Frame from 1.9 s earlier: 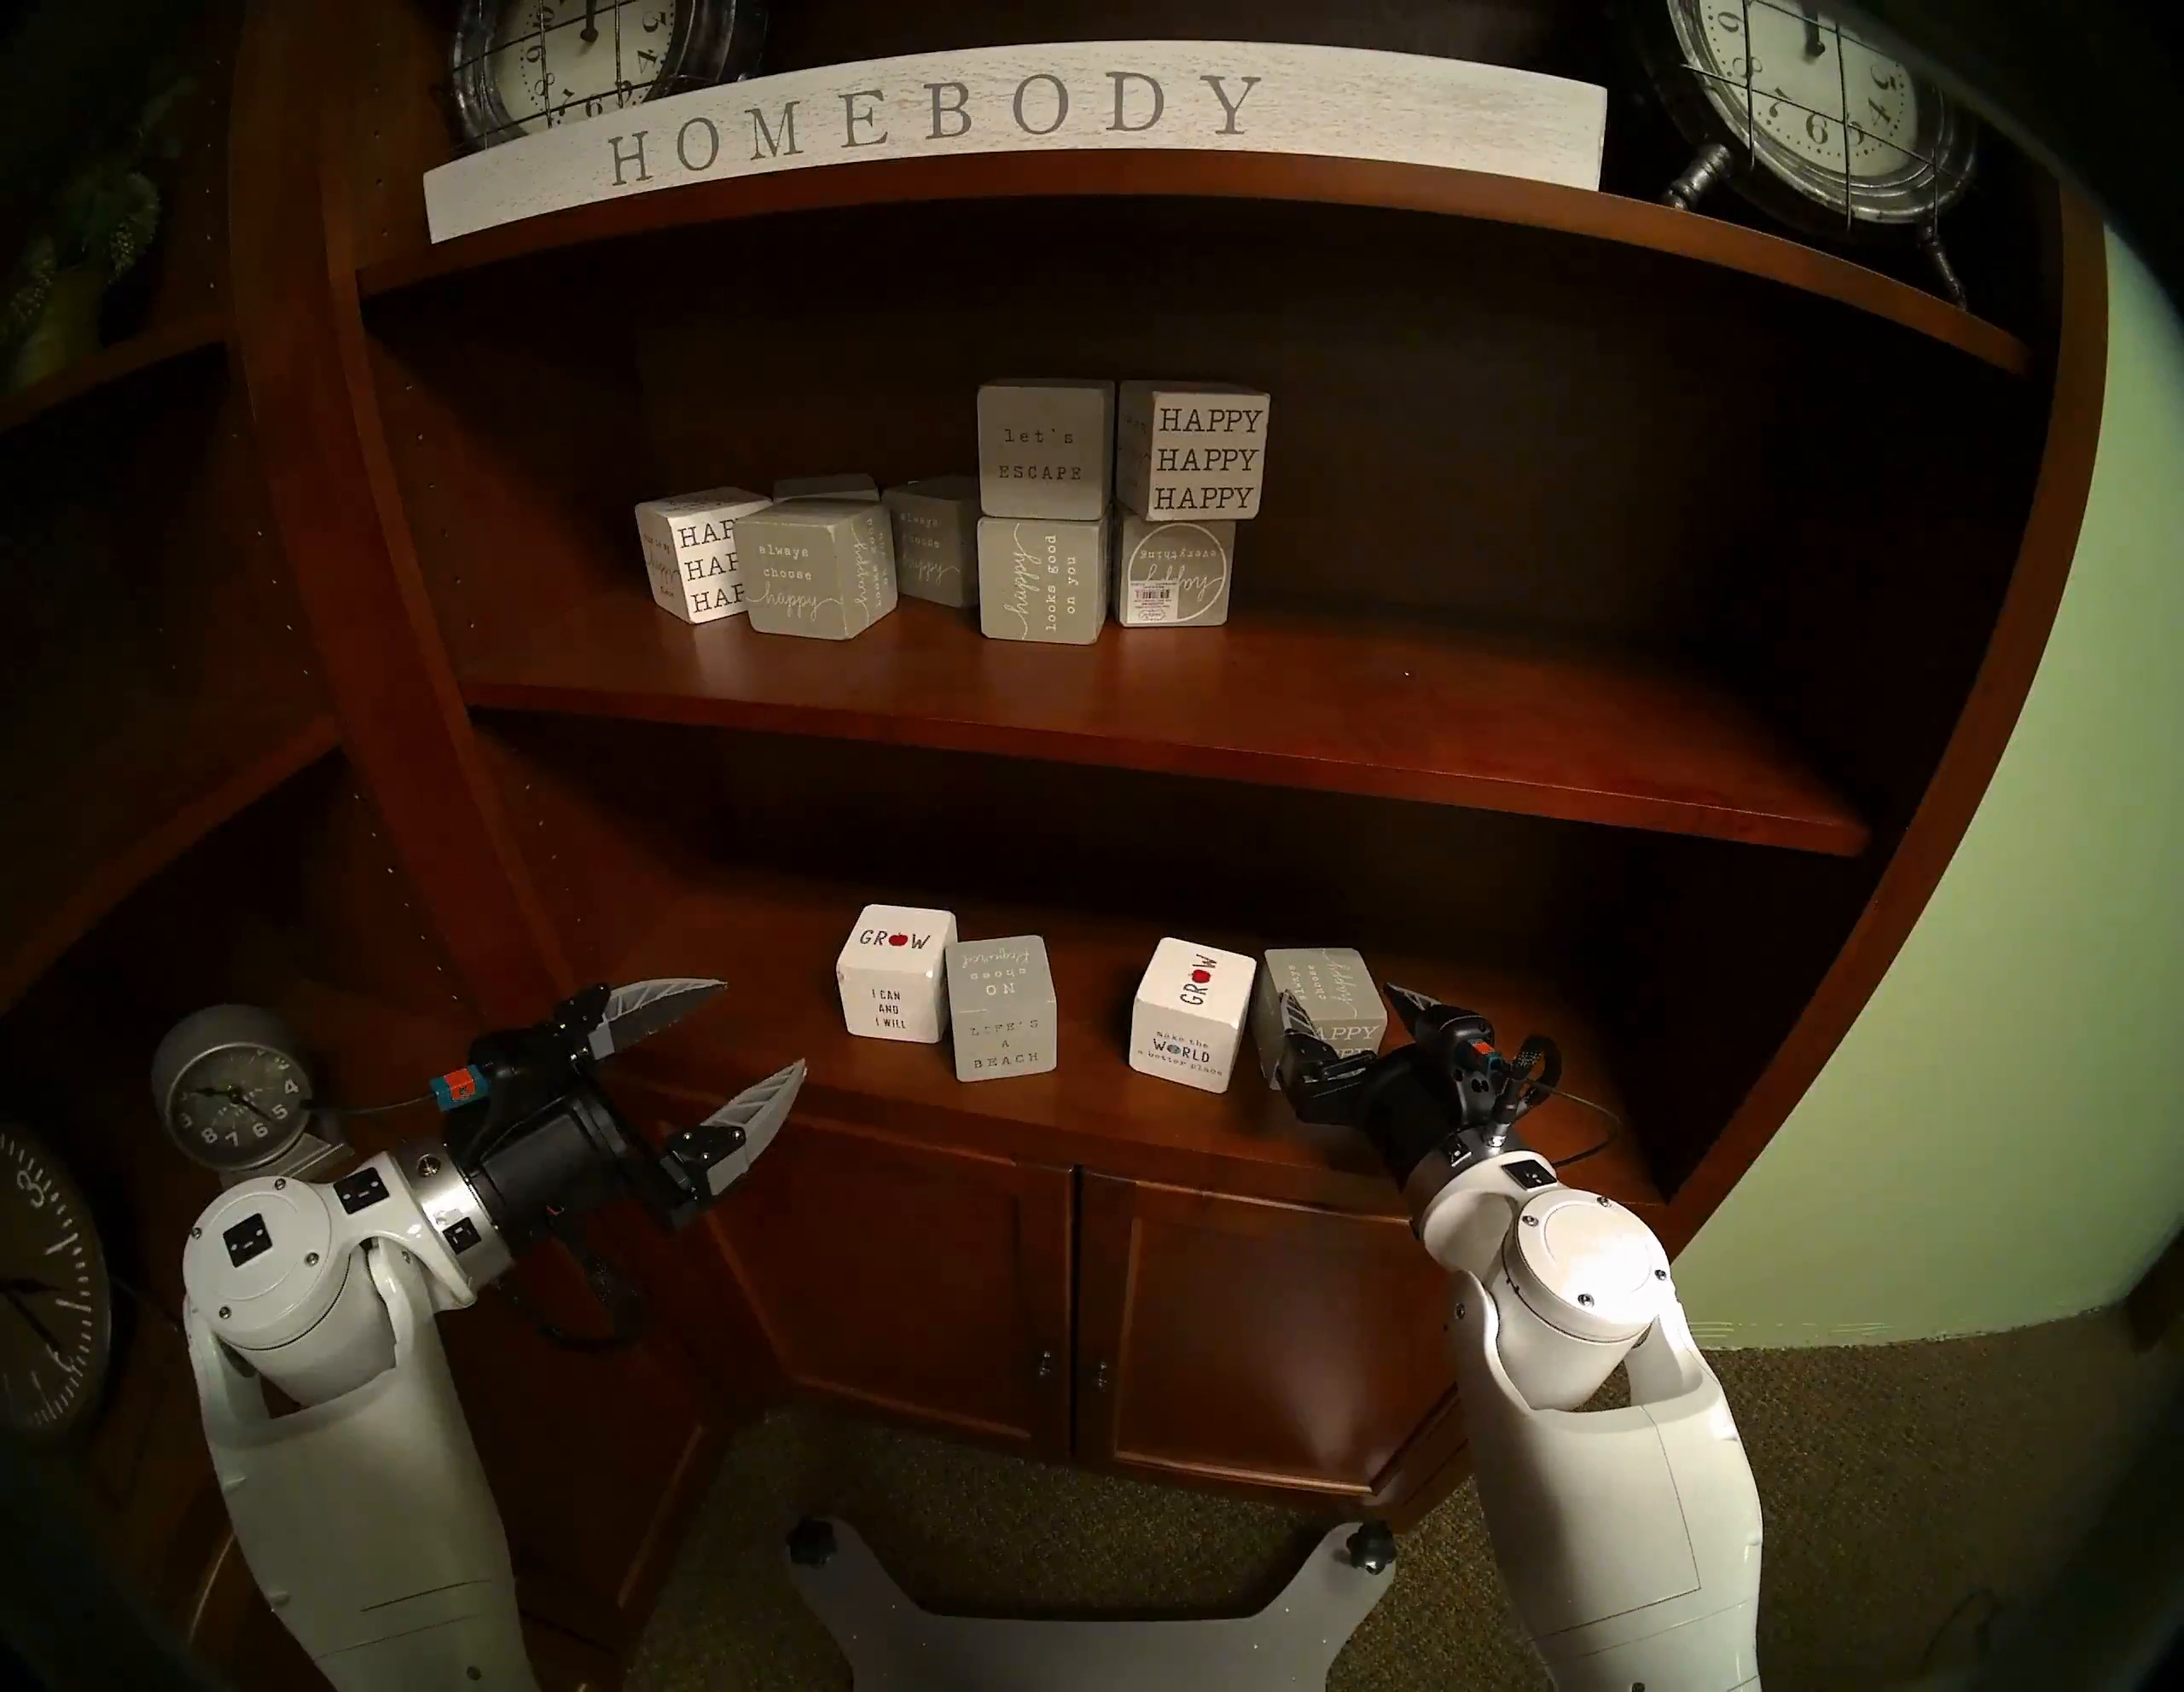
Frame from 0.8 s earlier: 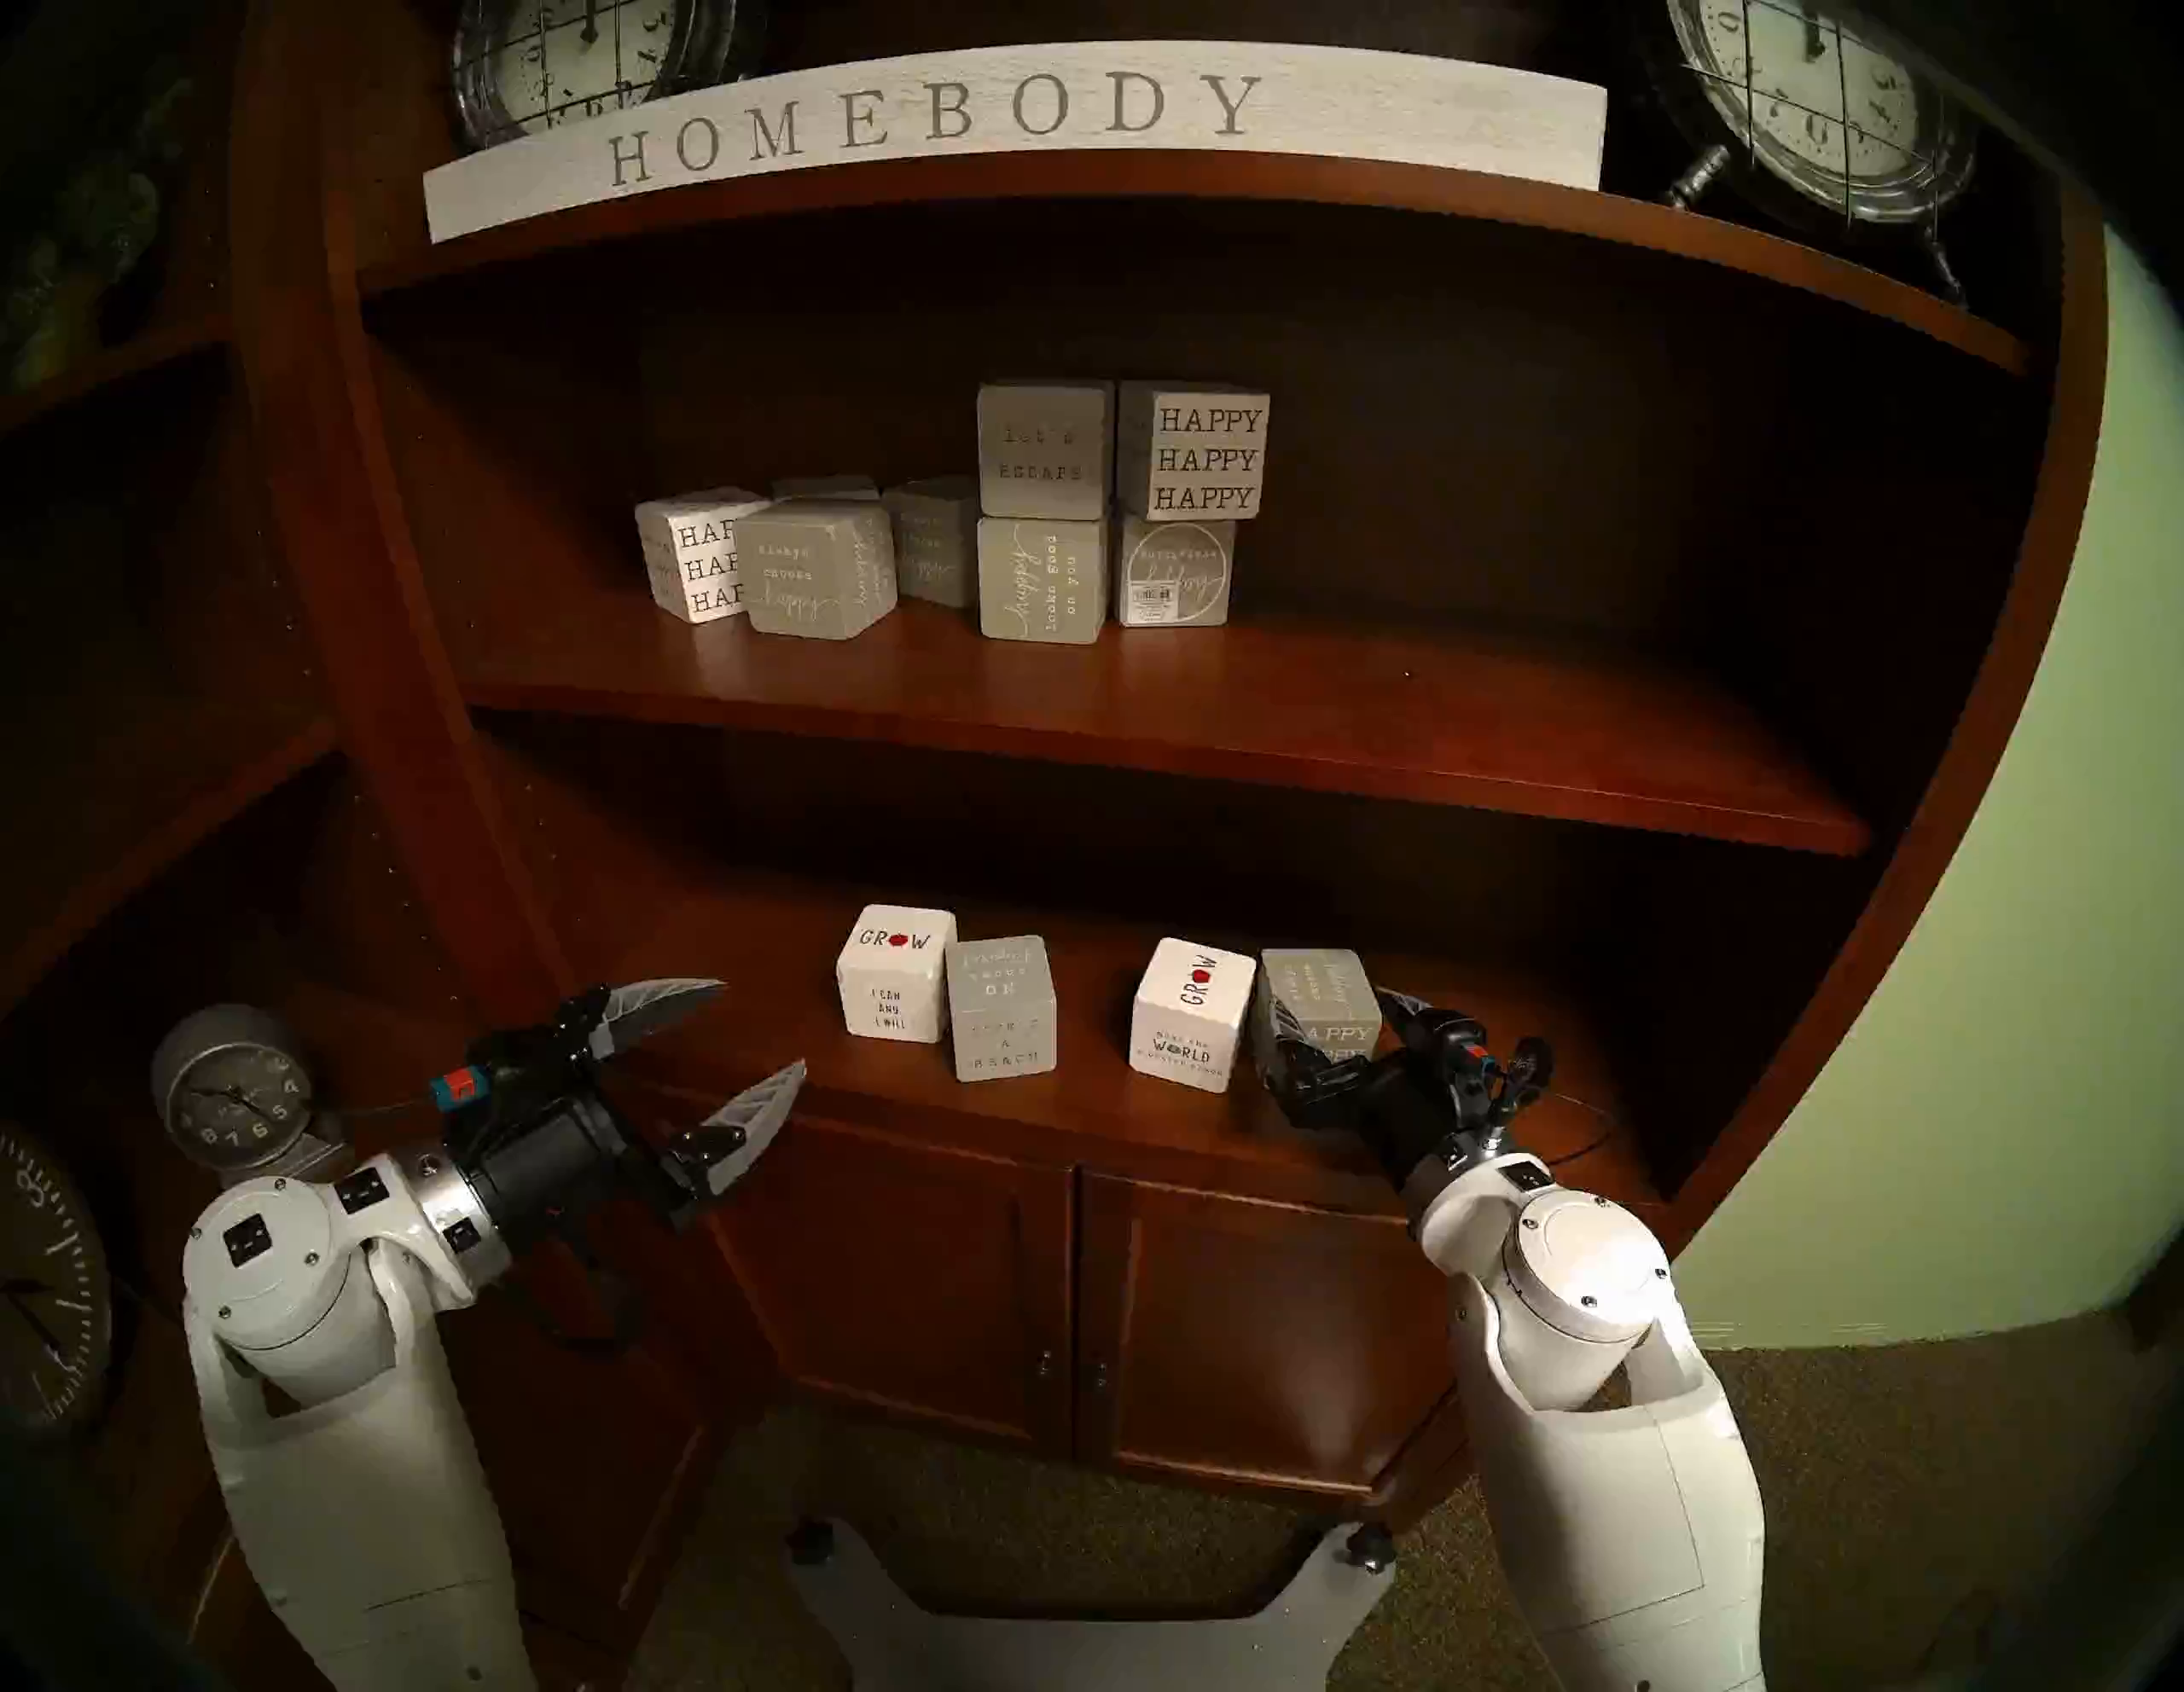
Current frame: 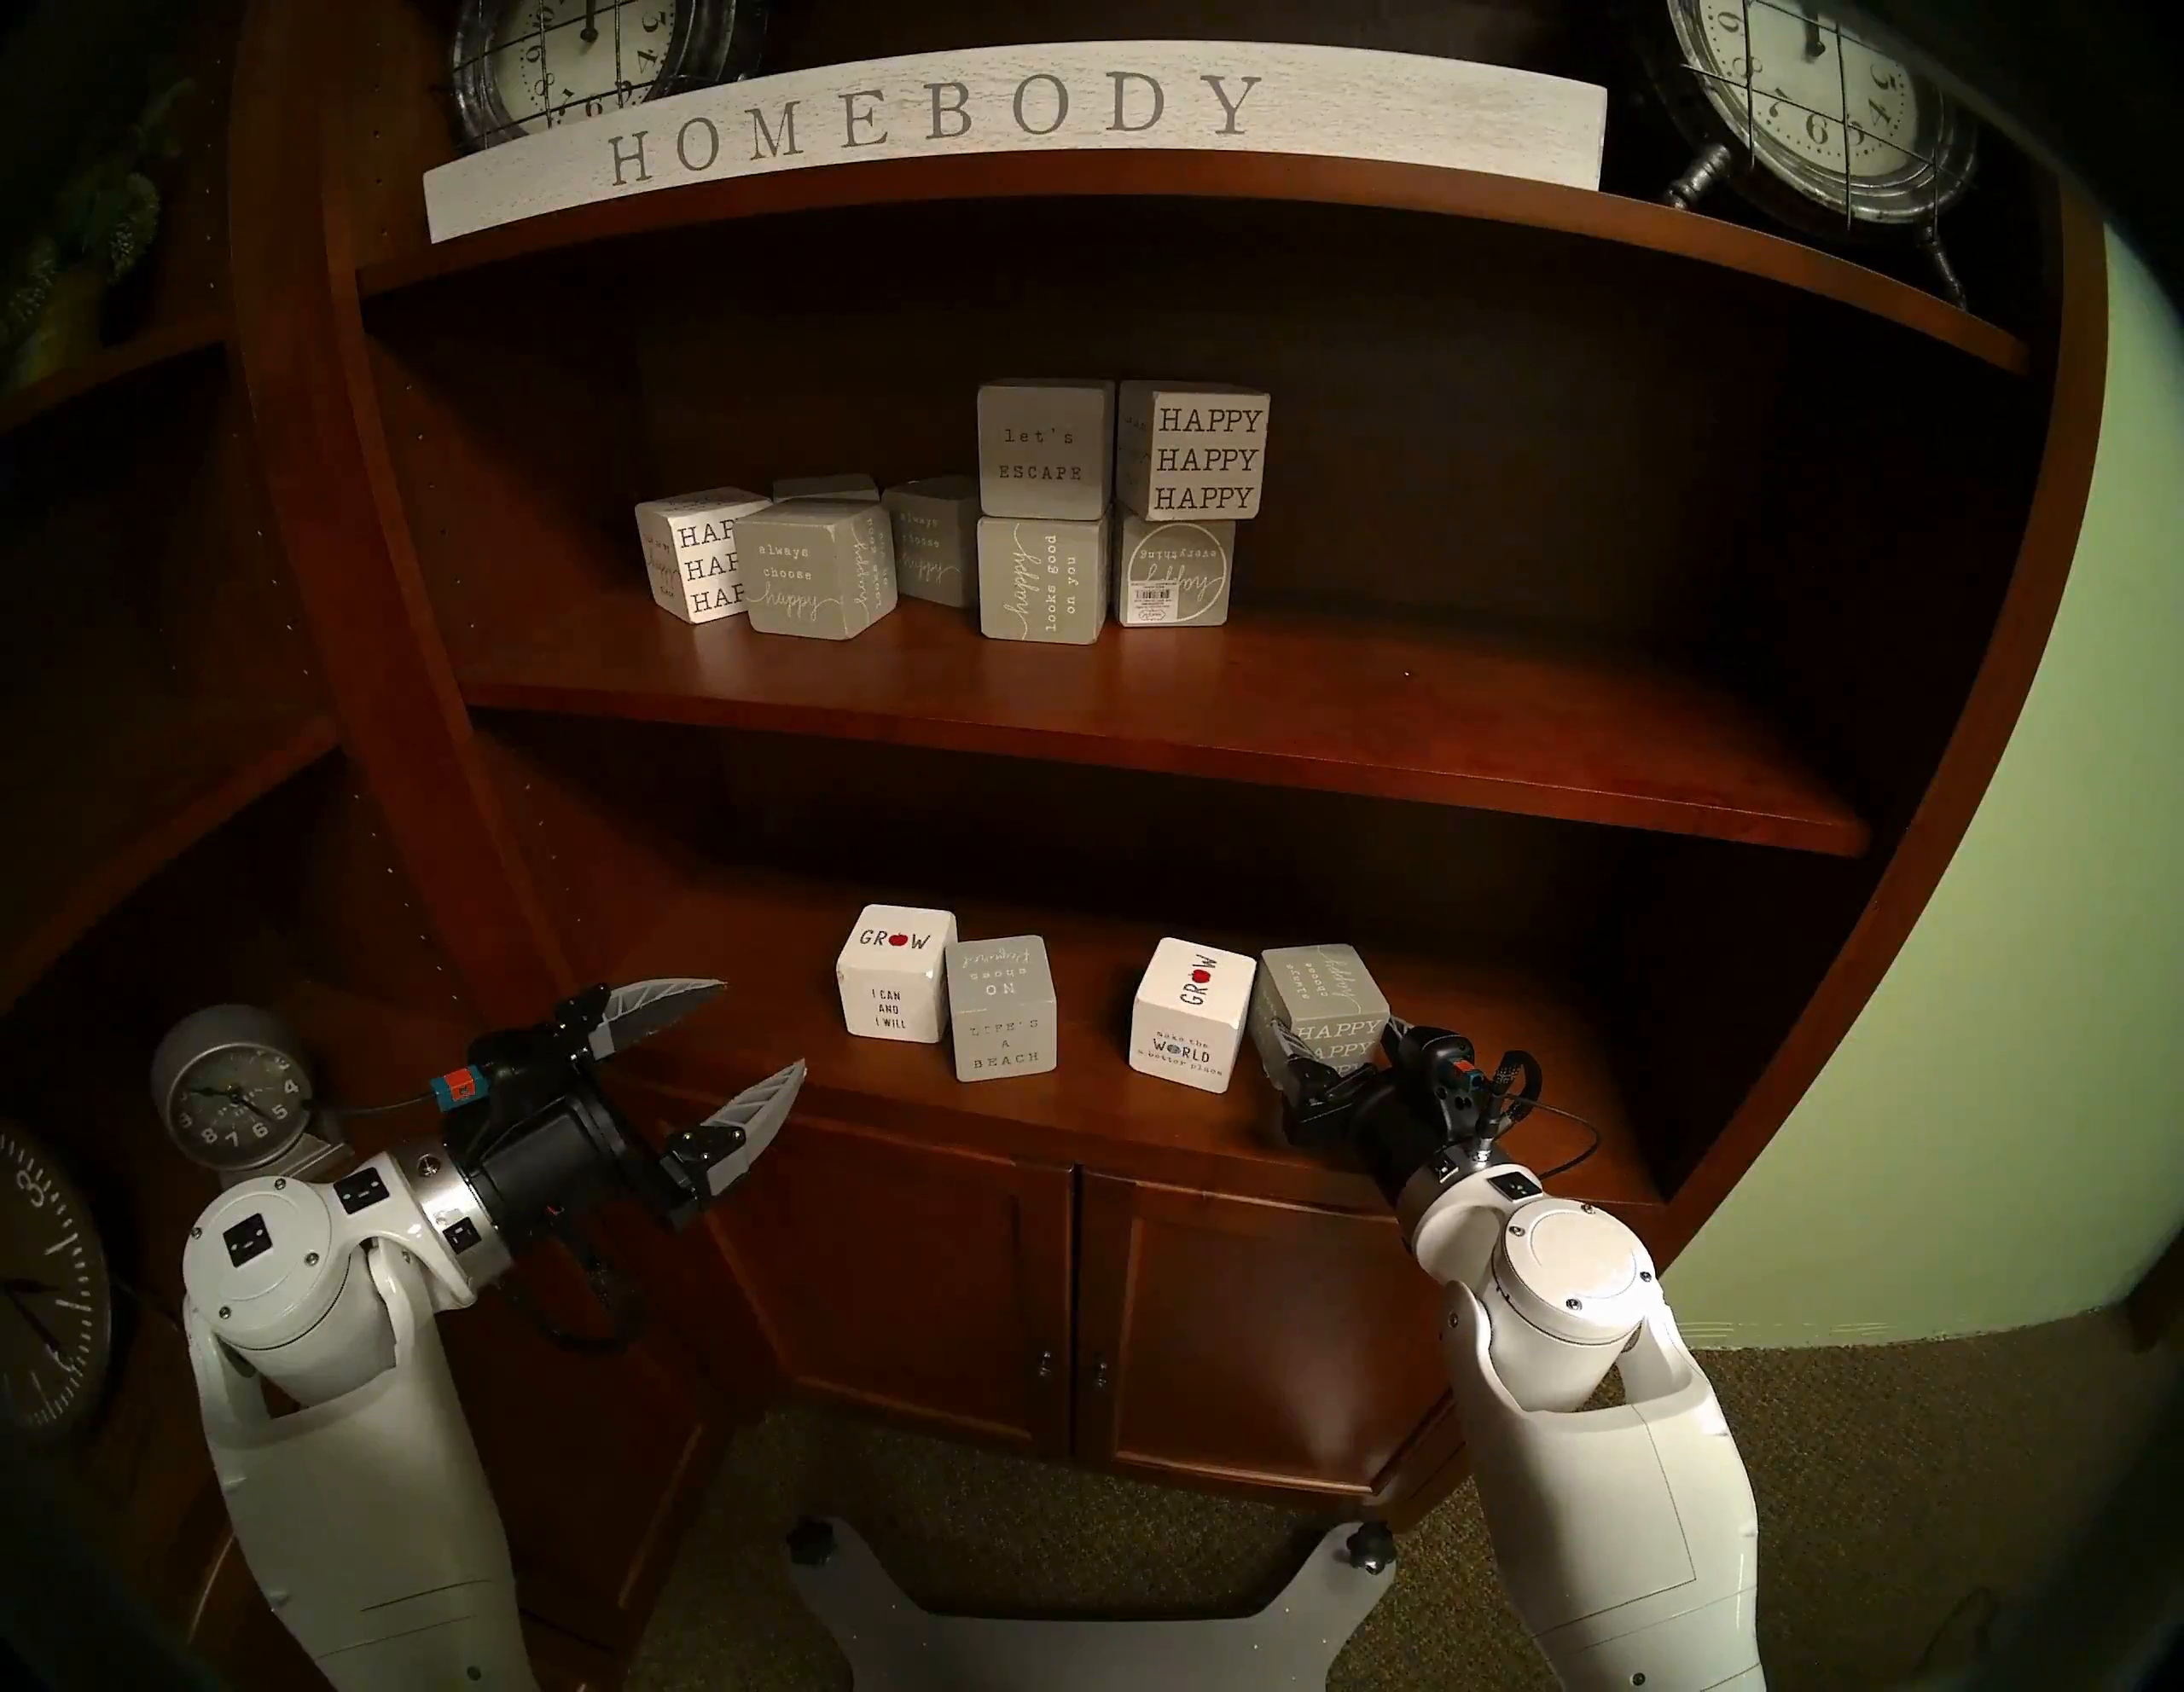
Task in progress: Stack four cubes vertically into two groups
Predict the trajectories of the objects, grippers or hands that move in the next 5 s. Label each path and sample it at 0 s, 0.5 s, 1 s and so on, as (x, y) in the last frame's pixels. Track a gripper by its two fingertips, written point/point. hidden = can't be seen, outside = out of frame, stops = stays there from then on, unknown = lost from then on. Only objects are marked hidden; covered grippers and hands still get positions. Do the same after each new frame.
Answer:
gray HAPPY cube: (1317, 1020) (1338, 996) (1317, 921) (1262, 915) (1225, 919) (1217, 941) stops
robot's right gripper: (1364, 1008)/(1271, 1022) (1371, 985)/(1304, 996) (1356, 910)/(1289, 917) (1279, 902)/(1212, 908) (1264, 912)/(1197, 918) (1252, 936)/(1184, 943) (1259, 937)/(1168, 947) (1262, 929)/(1166, 940) (1274, 891)/(1173, 907) (1242, 861)/(1138, 891) (1232, 934)/(1143, 1006)

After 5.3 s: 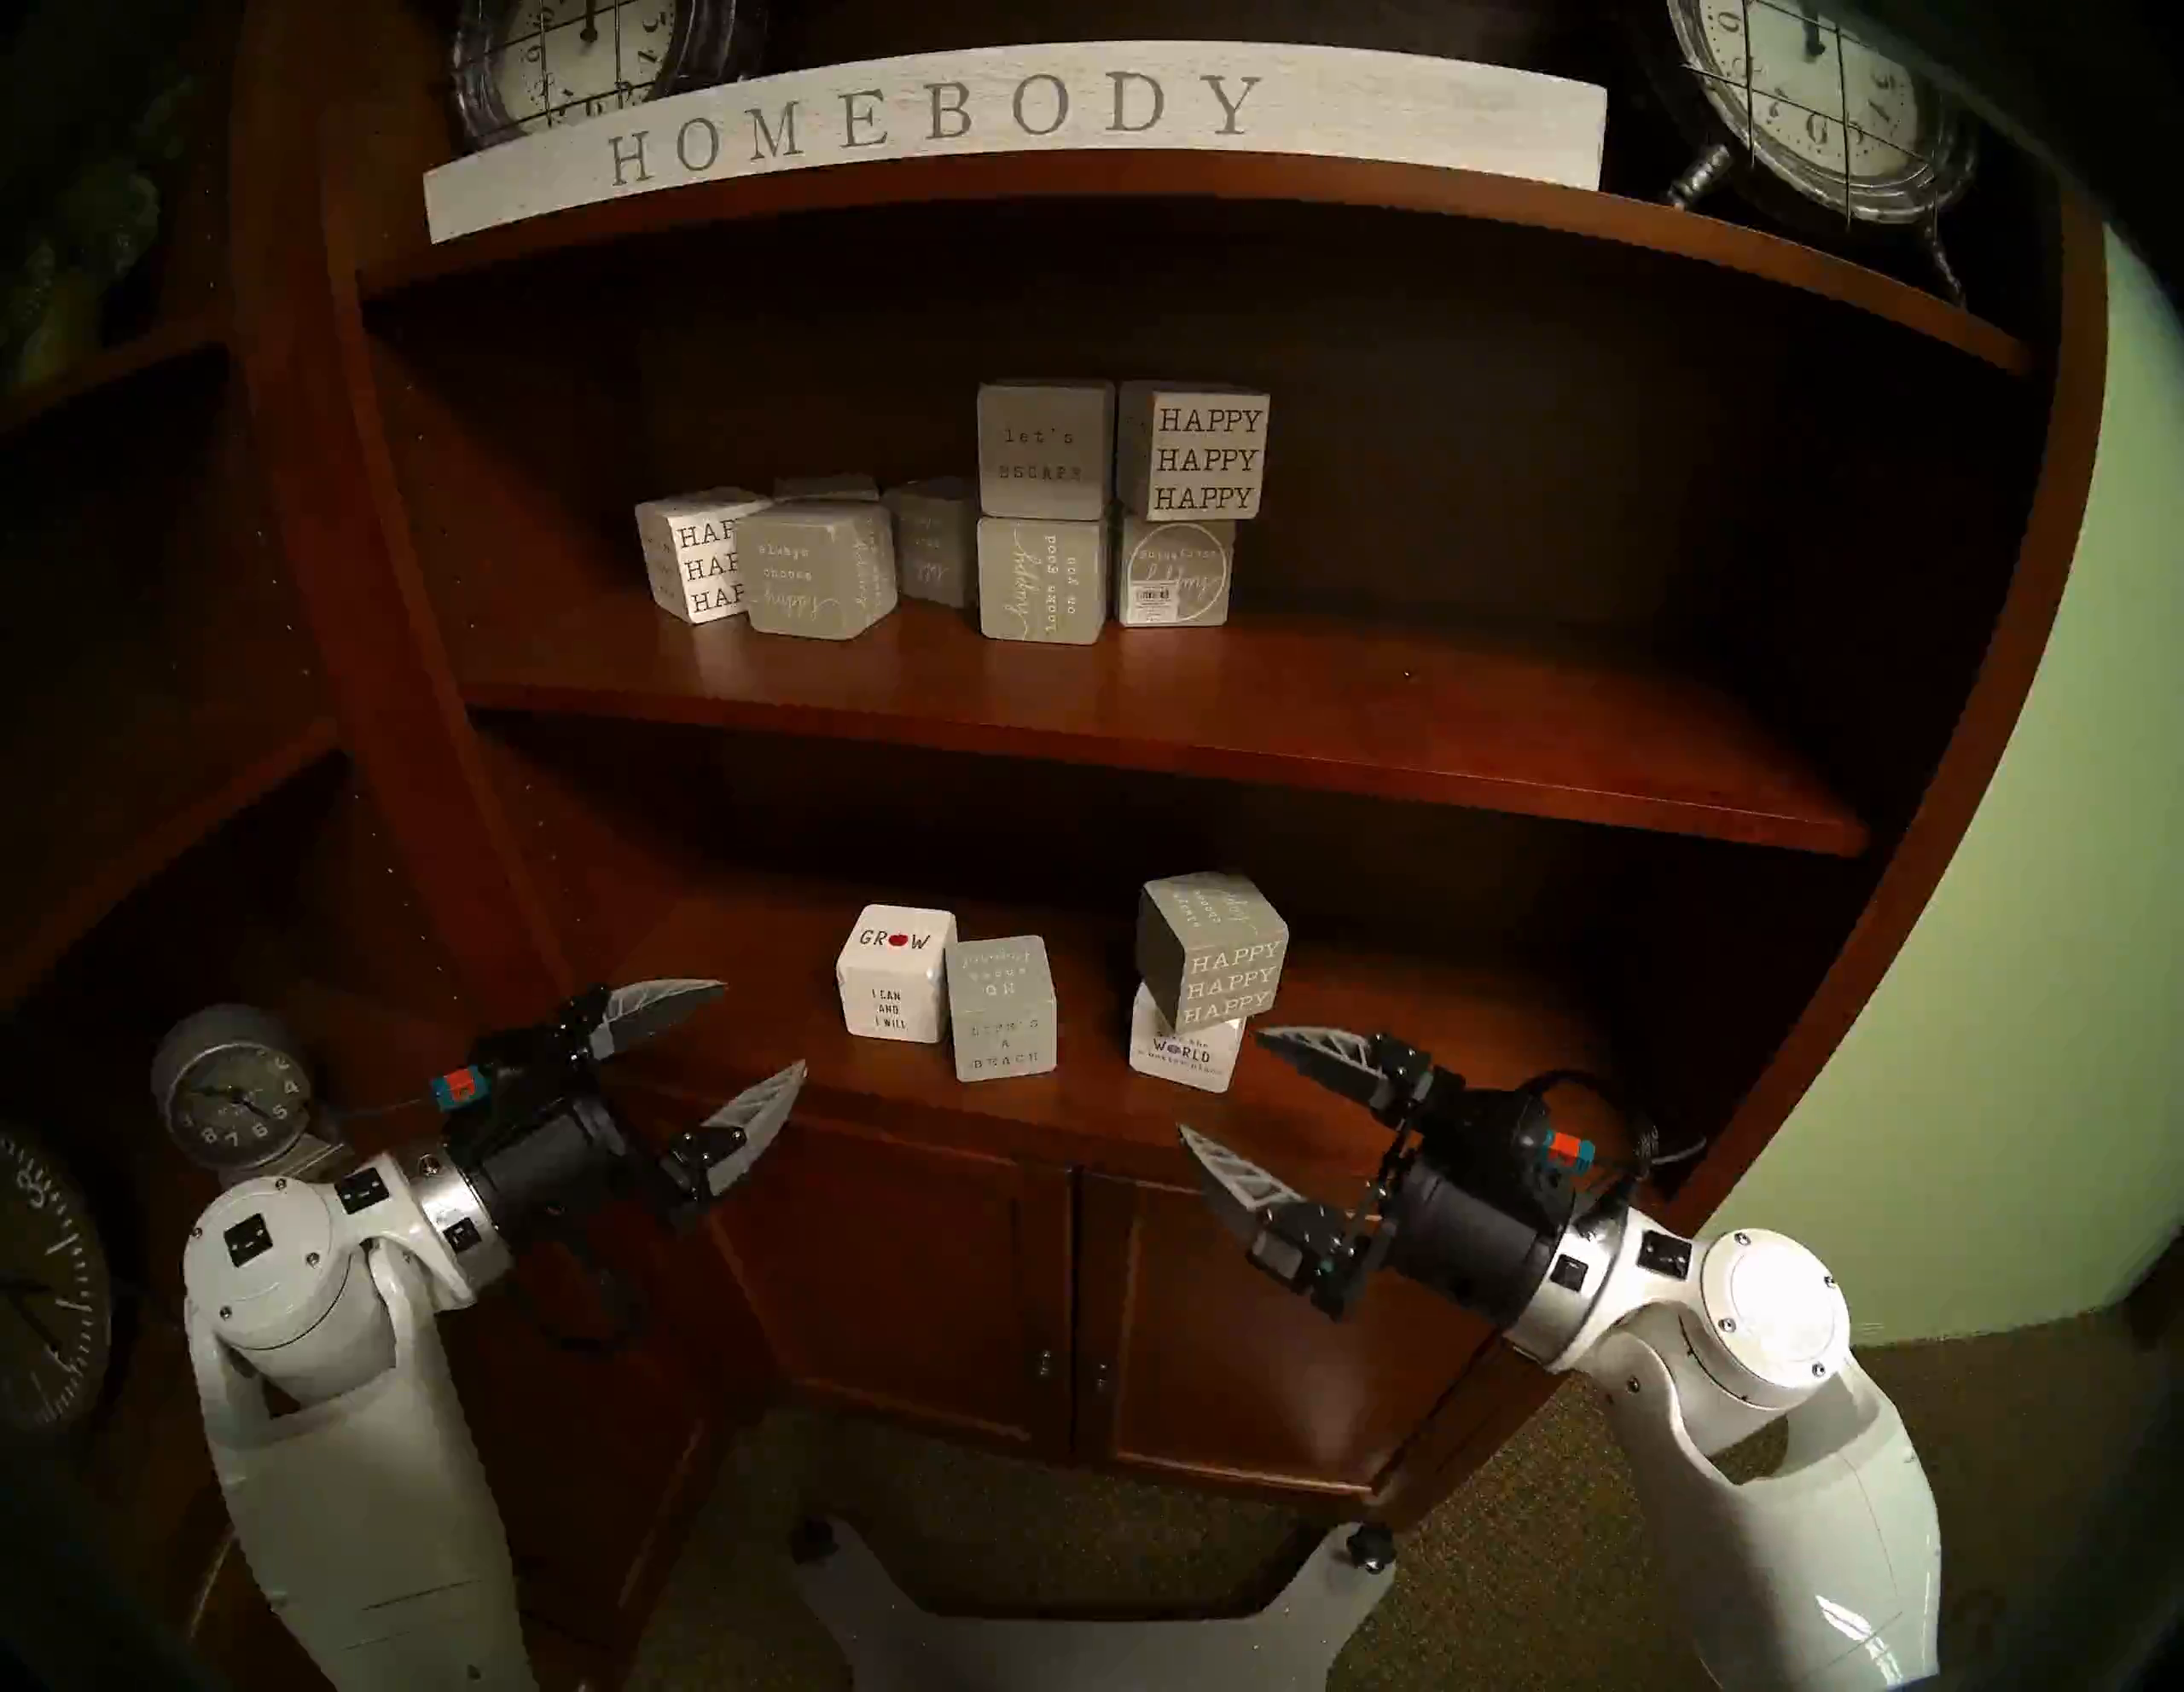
robot's left gripper: (725, 982)/(806, 1056) (725, 982)/(806, 1056) (725, 982)/(806, 1056) (789, 959)/(864, 1020) (823, 905)/(897, 956) (848, 890)/(923, 940) (867, 903)/(944, 951) (875, 906)/(952, 952) (867, 907)/(946, 952) (854, 905)/(934, 949) (845, 901)/(924, 949)
robot's right gripper: (1251, 1025)/(1179, 1116) (1245, 1158)/(1206, 1291) stops

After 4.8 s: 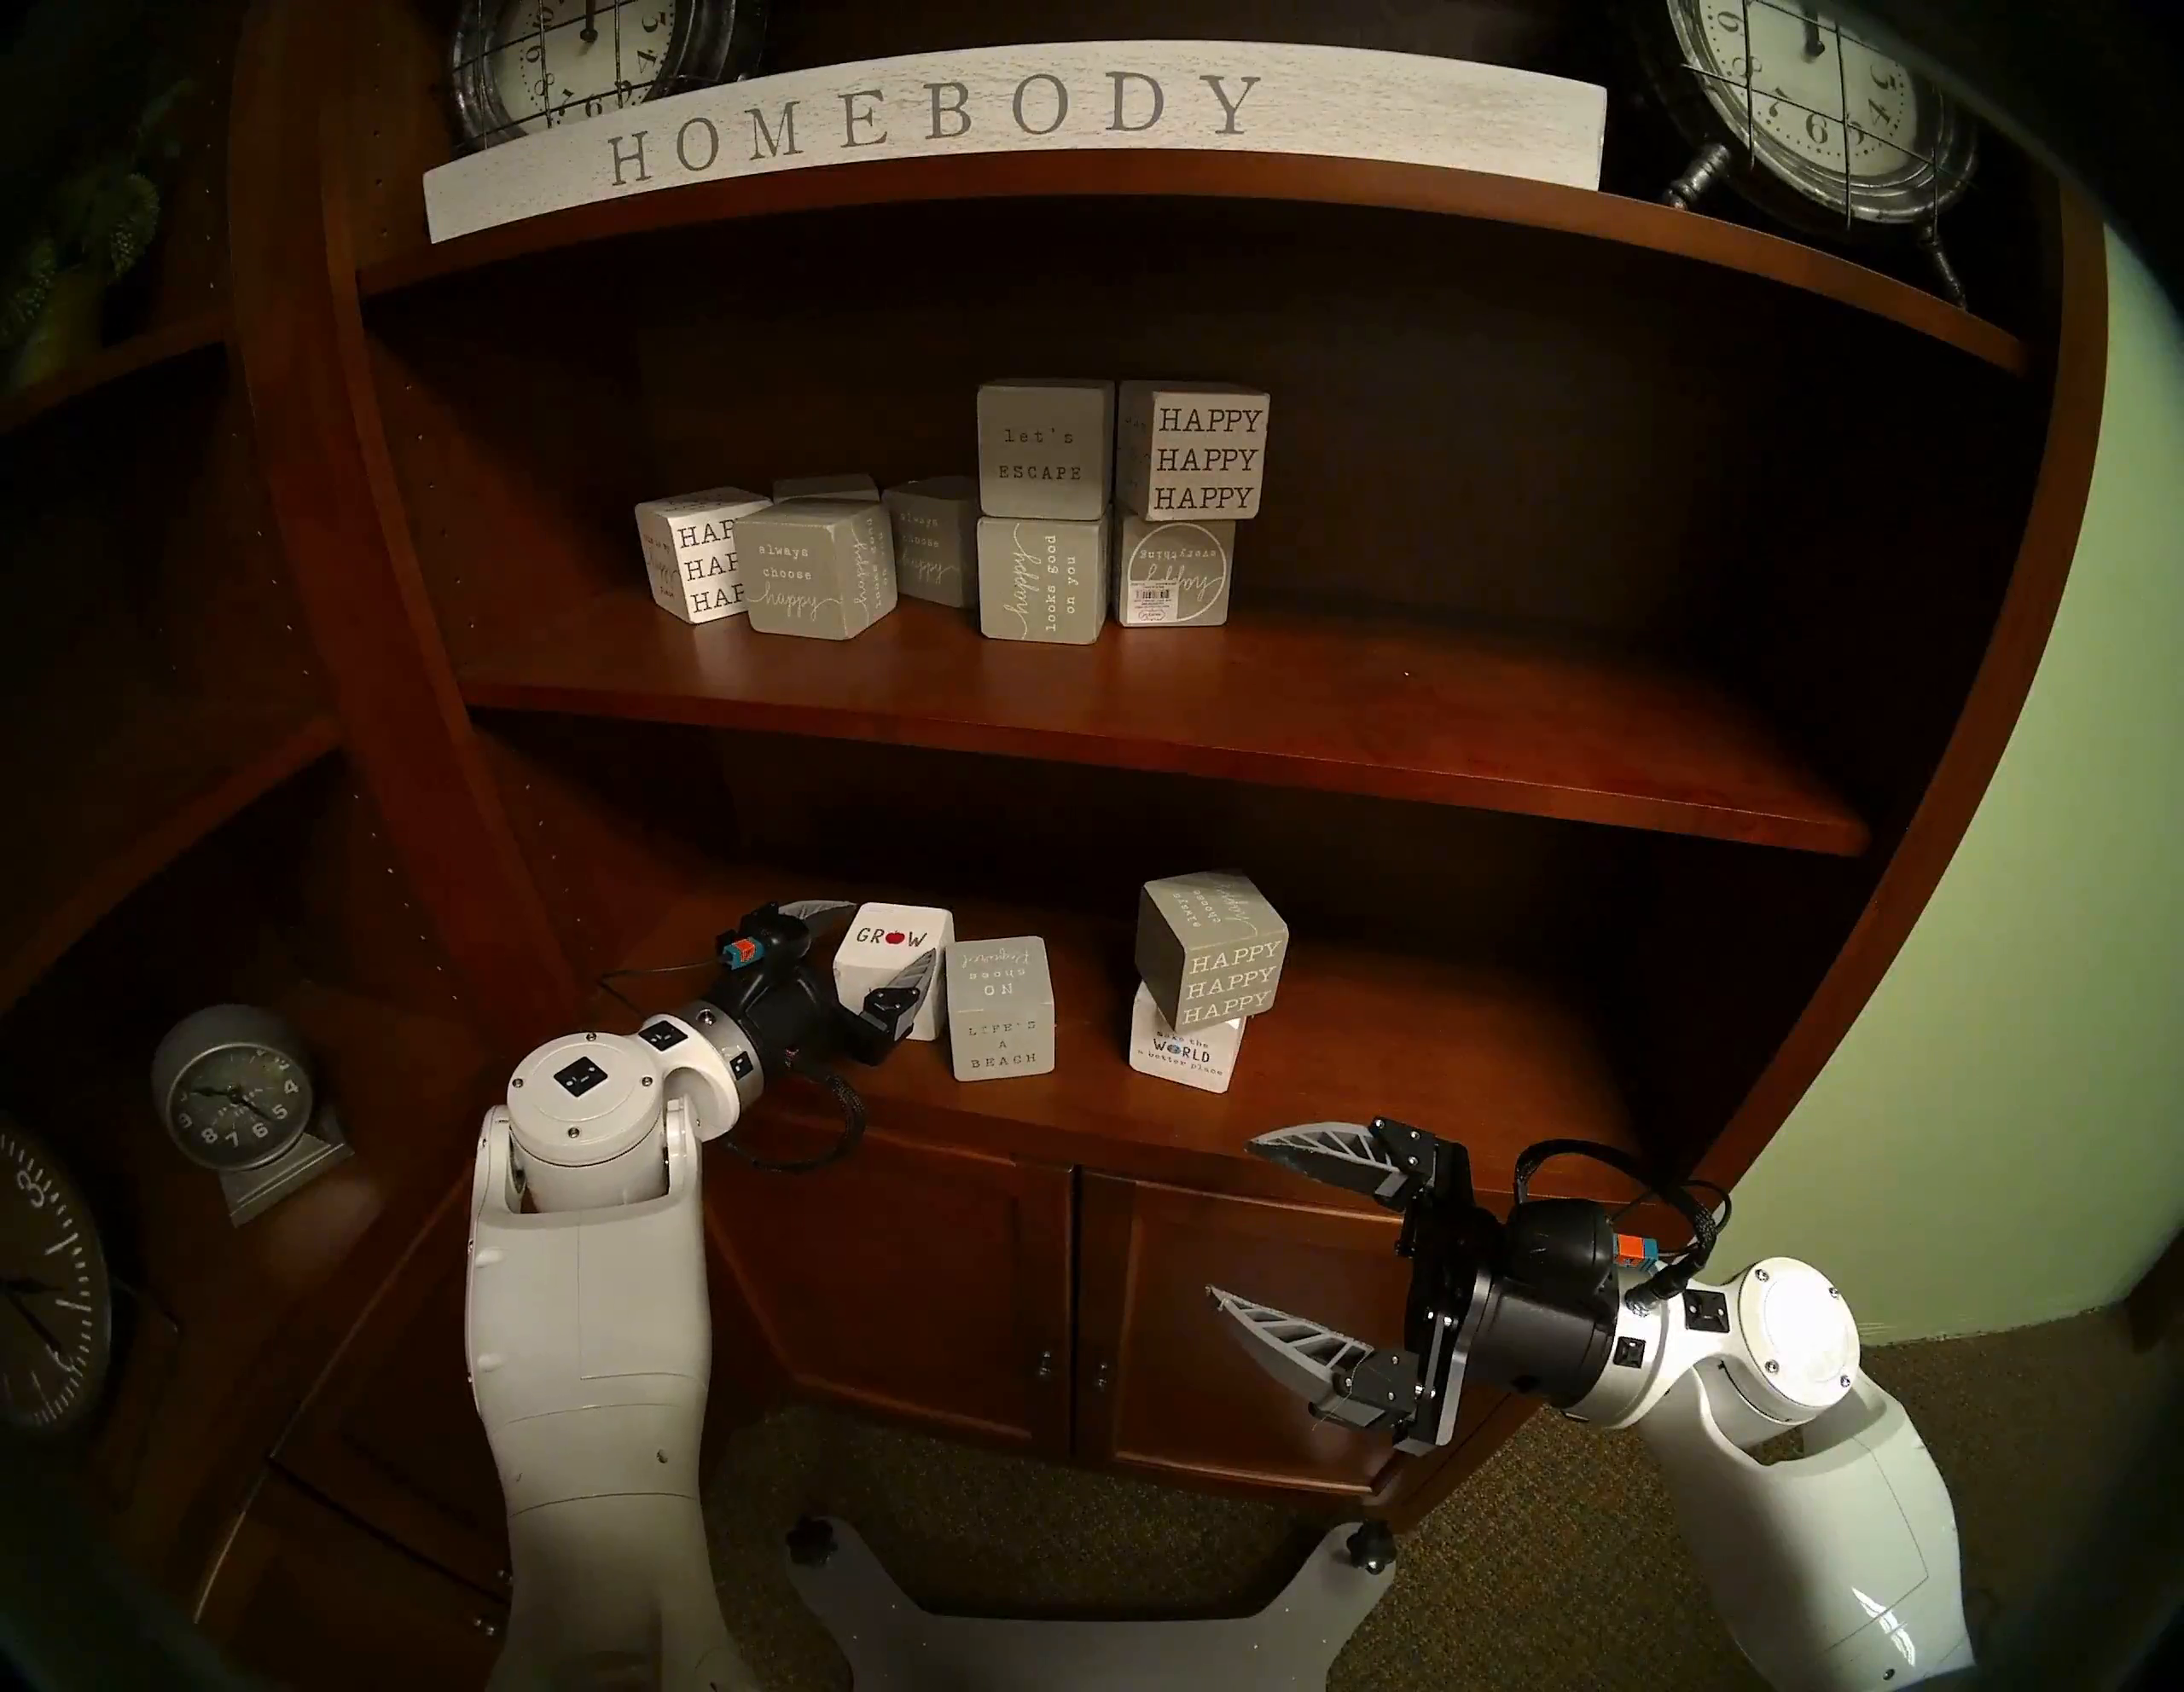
white GROW cube: (894, 972) (883, 969) (880, 969) (880, 969) (880, 969) (877, 969) (873, 965) (854, 946) (855, 934) (869, 928) (894, 926)
robot's left gripper: (852, 902)/(931, 949) (825, 901)/(906, 949) (818, 886)/(899, 928) (836, 891)/(916, 927) (841, 911)/(921, 950) (835, 914)/(916, 950) (838, 935)/(917, 969) (835, 934)/(893, 960) (819, 874)/(877, 908) (830, 887)/(882, 931) (870, 894)/(915, 943)

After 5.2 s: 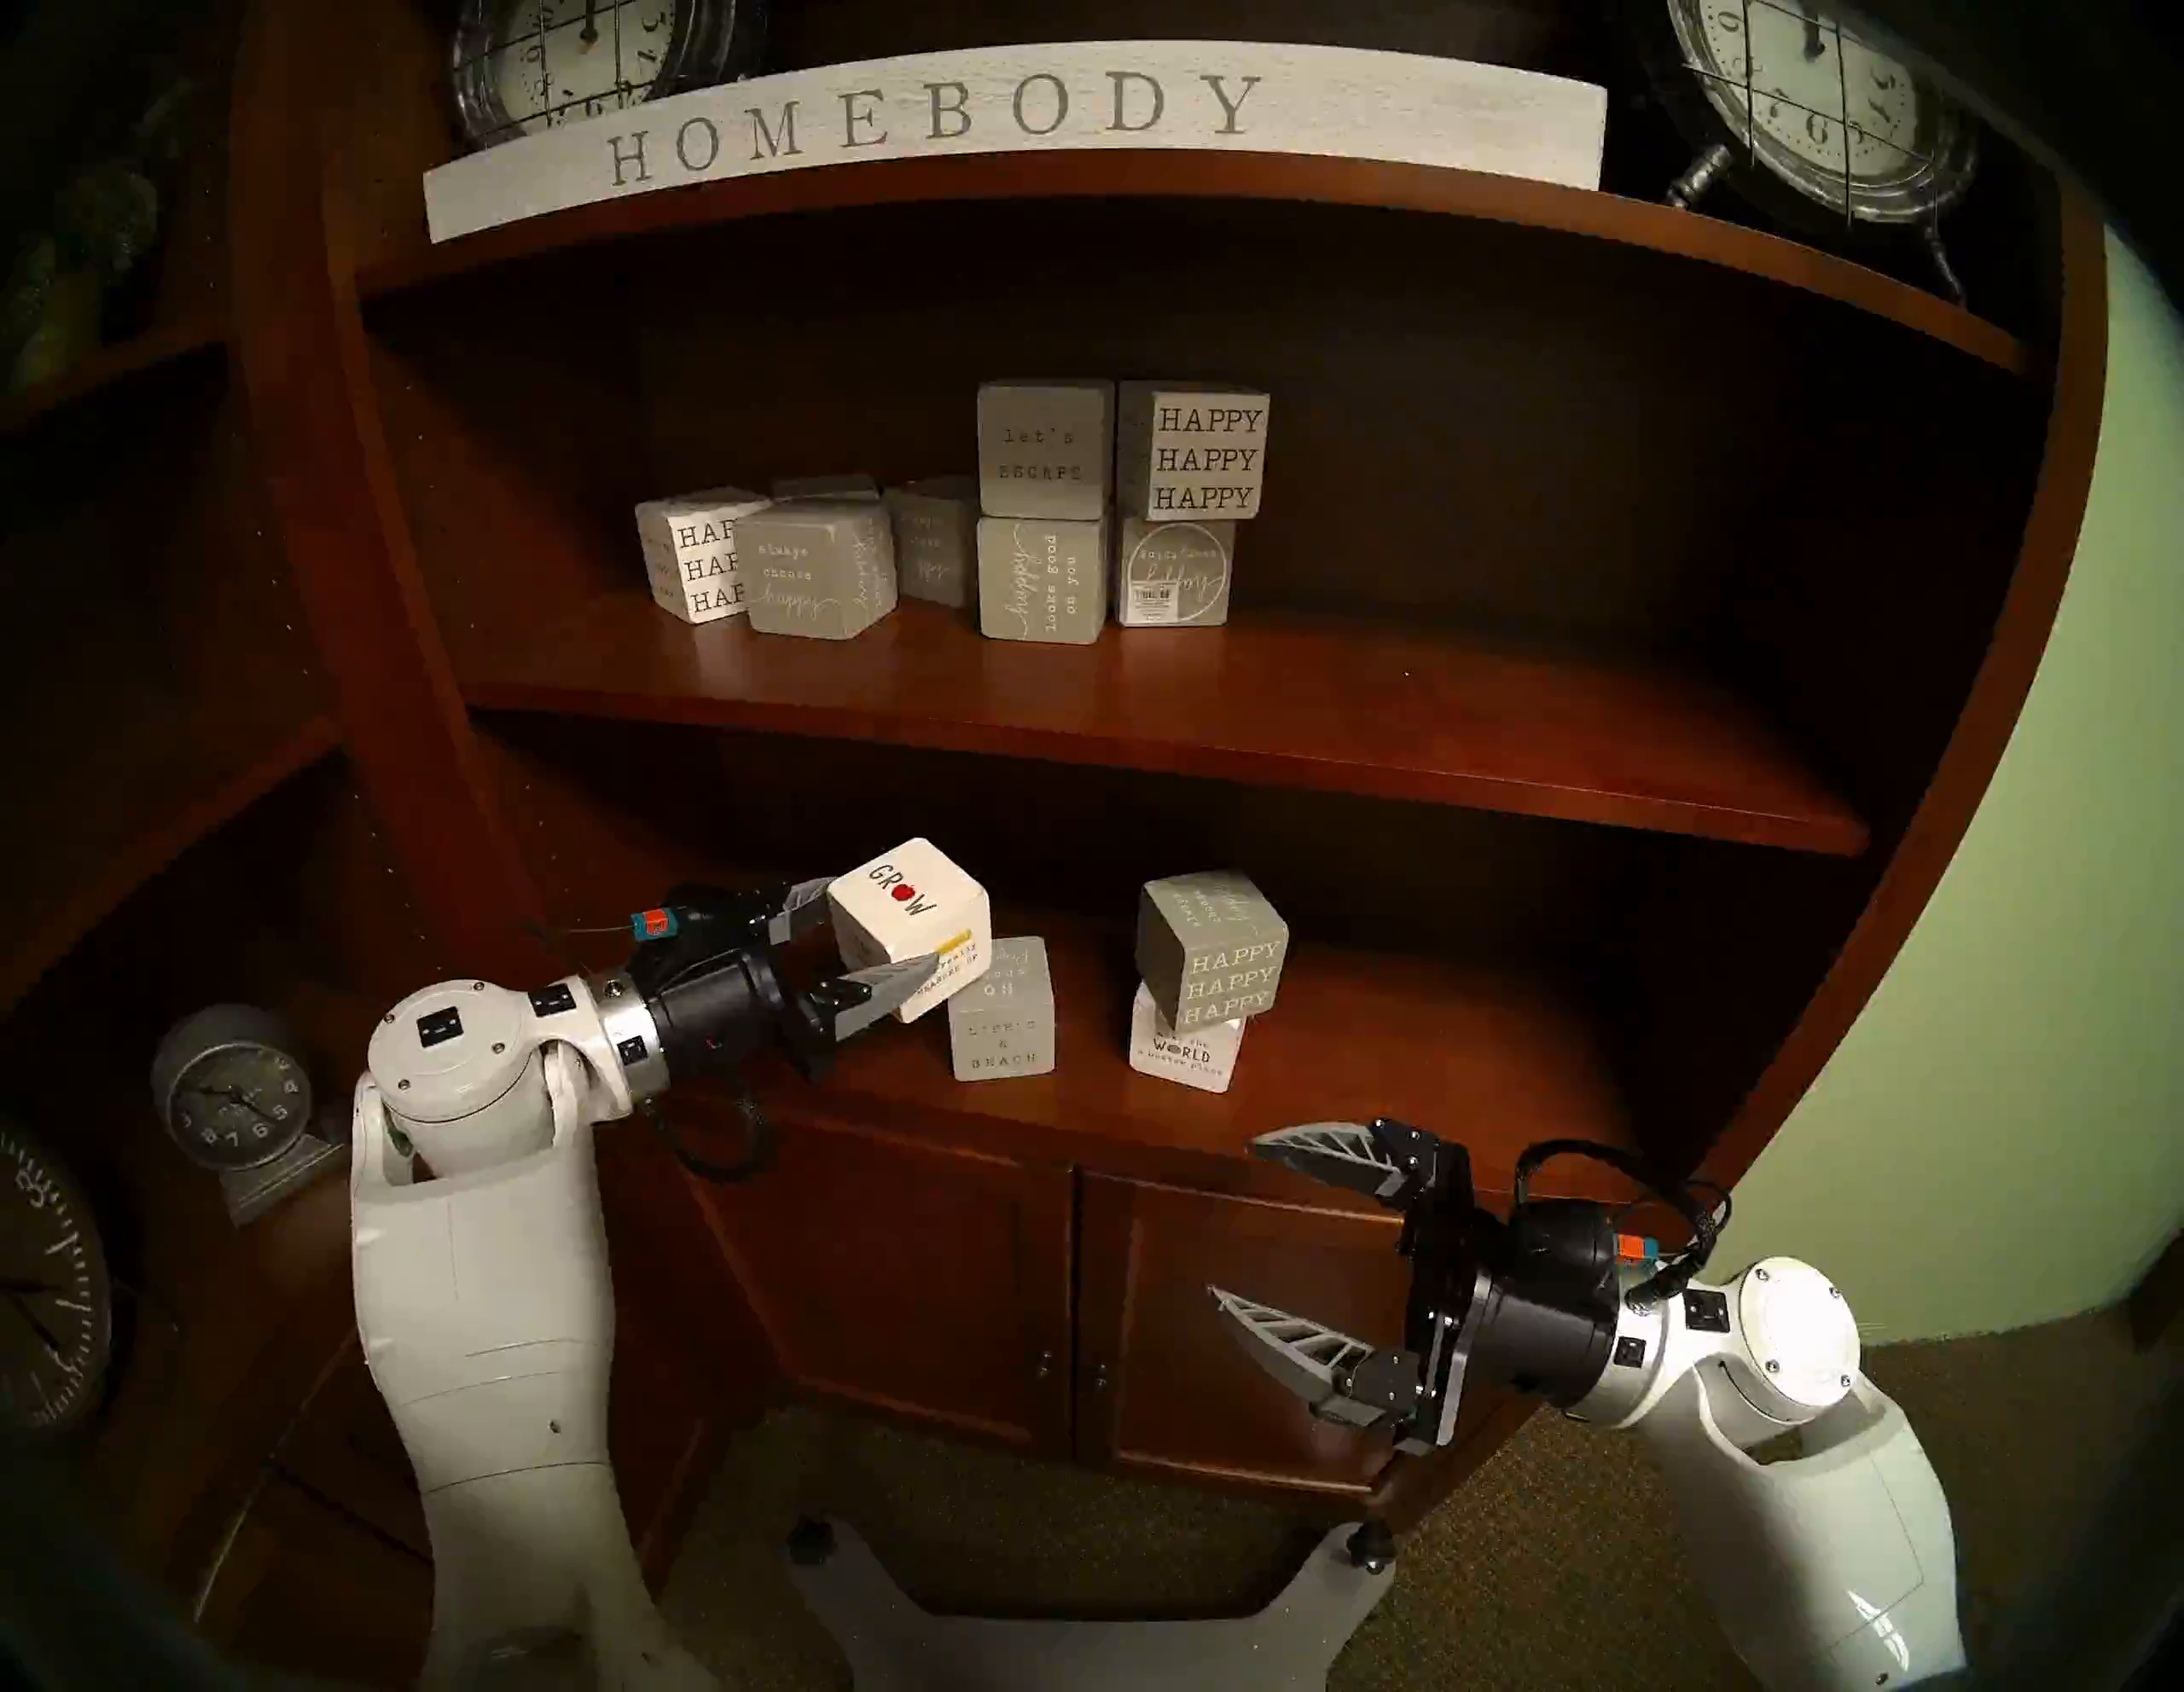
white GROW cube: (911, 928) (949, 925) (962, 935) (976, 931) (993, 938) stops
robot's left gripper: (885, 892)/(930, 942) (924, 888)/(964, 942) (939, 895)/(978, 947) (955, 894)/(994, 946) (970, 899)/(1008, 950) (976, 898)/(1013, 949) (964, 896)/(1005, 946) (967, 900)/(1008, 953) (966, 892)/(1015, 955) (975, 879)/(1028, 946) (967, 861)/(1022, 929)

